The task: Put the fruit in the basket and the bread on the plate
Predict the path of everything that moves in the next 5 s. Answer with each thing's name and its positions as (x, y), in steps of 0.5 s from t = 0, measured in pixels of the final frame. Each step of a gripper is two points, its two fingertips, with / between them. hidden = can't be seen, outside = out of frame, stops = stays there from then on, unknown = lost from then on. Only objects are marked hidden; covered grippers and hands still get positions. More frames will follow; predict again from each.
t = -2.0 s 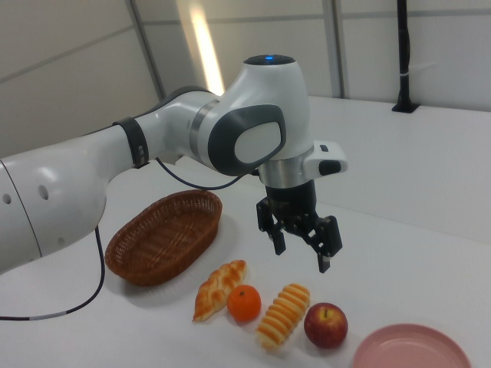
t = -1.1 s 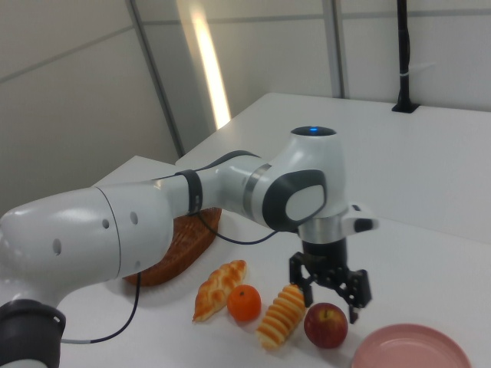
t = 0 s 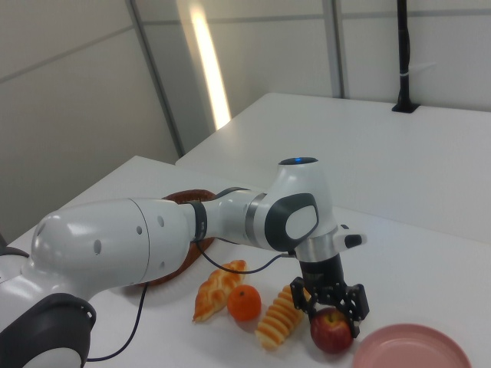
red apple: (332, 330) (267, 294) (201, 257) (163, 237) (162, 237) (161, 238) (166, 239) (172, 240) hidden hidden hidden
ridged bread roll: (283, 317) (283, 317) (283, 317) (283, 317) (283, 317) (283, 317) (285, 319) (290, 323) (327, 334) (365, 345) (399, 355)
gripper: (355, 336)/(319, 329) (319, 268)/(287, 261) (195, 214)/(169, 213) (188, 243)/(161, 246) (205, 219)/(178, 220) (289, 271)/(256, 268) (304, 304)/(270, 300) (303, 317)/(279, 314) (306, 316)/(299, 315) (364, 331)/(355, 328) (411, 360)/(390, 351)

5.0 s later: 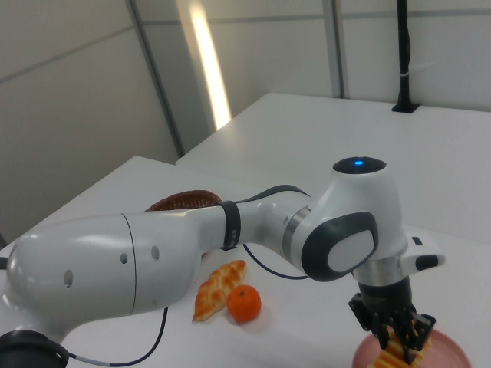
red apple: hidden hidden (170, 238) (170, 238) (170, 238) (170, 238) (170, 238) (170, 238) (166, 240) (163, 243) (161, 243)
orange: (244, 303) (244, 303) (244, 303) (244, 303) (245, 303) (237, 291) (214, 265) (191, 238) (173, 252) (154, 265) (147, 271)
gripper: (411, 361)/(391, 353) (405, 334)/(361, 319) (291, 290)/(251, 282) (259, 299)/(221, 295) (261, 305)/(224, 303) (263, 305)/(229, 303) (258, 302)/(229, 302) (206, 240)/(179, 241) (154, 265)/(129, 269) (163, 253)/(135, 257) (210, 254)/(180, 255)

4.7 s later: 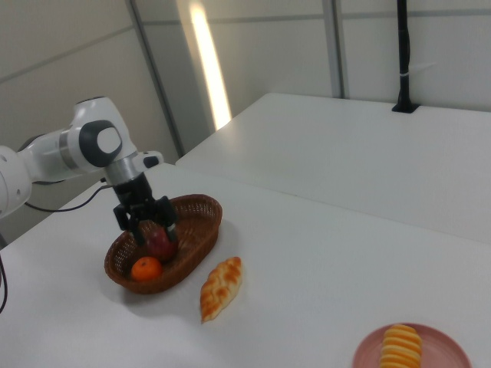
braided bread: (221, 288) (221, 288) (223, 288) (226, 288) (259, 298) (345, 326) (431, 354) (435, 357) stops
gripper: (173, 240)/(144, 243) (225, 272)/(194, 272) (228, 283)/(198, 284) (232, 290)/(209, 291) (245, 281)/(237, 281) (336, 306)/(328, 302) outside/(420, 366) outside (394, 297)/(353, 271) (305, 242)/(268, 226) (284, 241)/(247, 227)

